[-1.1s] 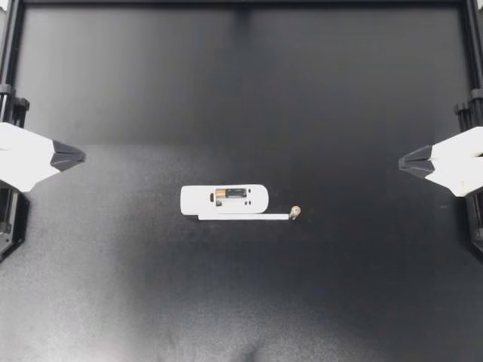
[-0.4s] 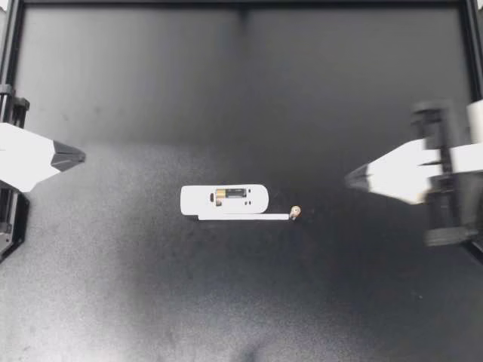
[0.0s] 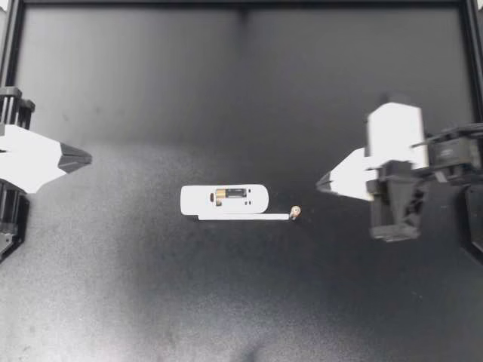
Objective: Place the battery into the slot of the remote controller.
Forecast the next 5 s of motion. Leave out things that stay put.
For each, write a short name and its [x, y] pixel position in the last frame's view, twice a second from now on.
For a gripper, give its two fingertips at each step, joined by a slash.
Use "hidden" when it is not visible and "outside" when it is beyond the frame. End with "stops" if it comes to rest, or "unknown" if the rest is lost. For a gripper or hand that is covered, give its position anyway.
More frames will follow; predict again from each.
black and copper battery: [294, 213] [294, 213] [294, 213] [294, 213] [294, 213] hidden hidden [250, 195] [246, 195] [242, 195] [238, 197]
robot's left gripper: [76, 159]/[76, 159] [78, 162]/[78, 162] [79, 163]/[79, 163] [79, 163]/[79, 163] [79, 163]/[79, 163] [81, 164]/[81, 164] [156, 181]/[156, 181] [184, 191]/[184, 191] stops
robot's right gripper: [322, 185]/[322, 185] [304, 220]/[305, 178] [296, 227]/[297, 188] [295, 229]/[296, 193] [296, 219]/[296, 201] [293, 216]/[294, 203] [271, 208]/[271, 194] [261, 199]/[262, 185] [254, 201]/[255, 188] [250, 201]/[251, 188] [248, 199]/[249, 187]

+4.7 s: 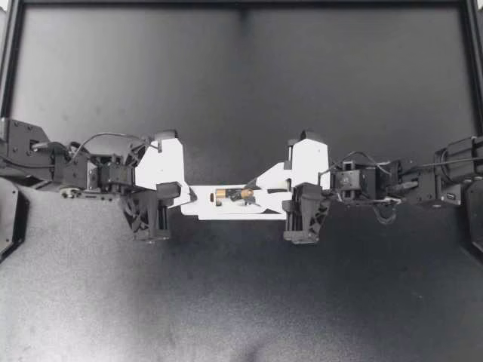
black and copper battery: [241, 195] [236, 198] [232, 200] stops
robot's left gripper: [186, 194]/[186, 194] [187, 194]/[187, 194] [186, 194]/[186, 194] [187, 194]/[187, 194] [186, 194]/[186, 194] [186, 194]/[186, 194] [186, 194]/[186, 194] [186, 194]/[186, 194] [186, 194]/[186, 194] [212, 185]/[212, 185] [230, 193]/[230, 193]
robot's right gripper: [250, 198]/[251, 185] [245, 201]/[247, 188] [246, 204]/[247, 191] [245, 214]/[247, 185] [248, 199]/[258, 182] [264, 190]/[265, 190] [255, 195]/[256, 196] [251, 195]/[252, 195] [248, 199]/[250, 199] [270, 188]/[271, 187] [286, 180]/[287, 178]

